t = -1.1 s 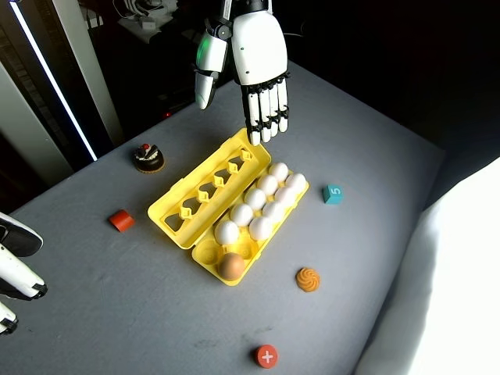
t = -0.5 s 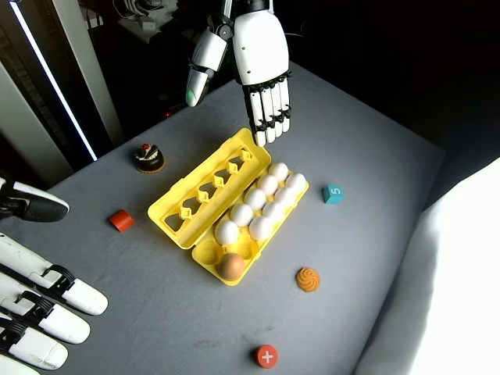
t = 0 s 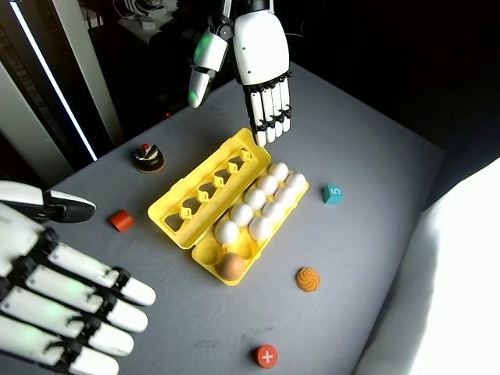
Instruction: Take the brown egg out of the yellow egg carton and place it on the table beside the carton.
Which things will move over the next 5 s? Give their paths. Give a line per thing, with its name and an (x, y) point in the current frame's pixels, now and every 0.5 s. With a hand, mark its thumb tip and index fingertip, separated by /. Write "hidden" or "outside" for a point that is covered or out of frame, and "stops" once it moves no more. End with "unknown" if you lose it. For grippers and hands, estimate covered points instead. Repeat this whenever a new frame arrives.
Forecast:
left robot hand: (94, 208)/(152, 298) (141, 239)/(191, 299) (185, 263)/(227, 296) (214, 261)/(251, 282) (219, 265)/(255, 283) (219, 263)/(252, 279) (218, 261)/(249, 276) (218, 259)/(246, 273) (220, 259)/(245, 272) (223, 261)/(250, 274) (198, 283)/(229, 298)

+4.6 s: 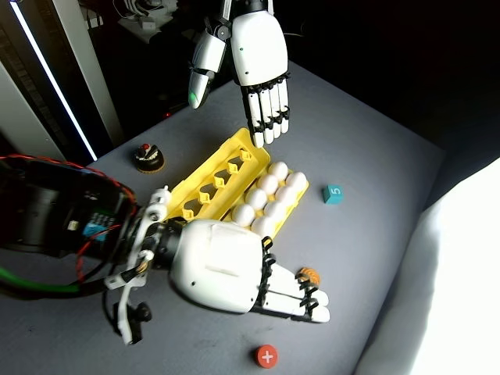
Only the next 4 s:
left robot hand: (223, 261)/(252, 274) (192, 288)/(223, 303) (177, 302)/(209, 318) (184, 296)/(216, 311) (184, 292)/(218, 306) (175, 288)/(219, 303) (123, 286)/(174, 315) (65, 261)/(97, 319) outside

